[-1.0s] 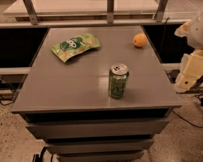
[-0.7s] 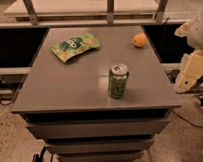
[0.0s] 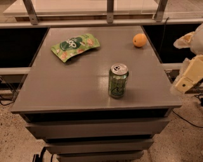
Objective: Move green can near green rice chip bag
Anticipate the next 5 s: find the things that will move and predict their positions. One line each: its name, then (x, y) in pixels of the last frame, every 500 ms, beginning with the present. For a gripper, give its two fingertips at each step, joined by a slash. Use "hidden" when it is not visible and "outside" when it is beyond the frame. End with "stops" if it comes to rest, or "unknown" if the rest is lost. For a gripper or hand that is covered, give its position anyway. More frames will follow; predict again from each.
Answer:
green soda can: (118, 81) (118, 81) (118, 81) (118, 81) (118, 81) (118, 81) (118, 81) (116, 80) (111, 78) (102, 67) (95, 59)
robot gripper: (173, 92)/(174, 44) (159, 93)/(162, 50) (142, 93)/(147, 52) (137, 97)/(144, 54) (131, 102)/(141, 57) (121, 106)/(134, 62) (113, 103)/(127, 66) (105, 97)/(119, 68) (100, 88)/(109, 70) (92, 76)/(101, 60) (86, 67)/(94, 52)

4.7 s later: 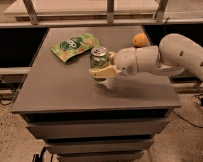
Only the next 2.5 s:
green soda can: (100, 64) (93, 57) (87, 50) (83, 46) (84, 48) (85, 50)
robot gripper: (90, 72)/(98, 56) (85, 65)/(92, 49) (79, 58)/(86, 43) (75, 54)/(82, 38) (75, 57)/(84, 39) (75, 61)/(86, 39)

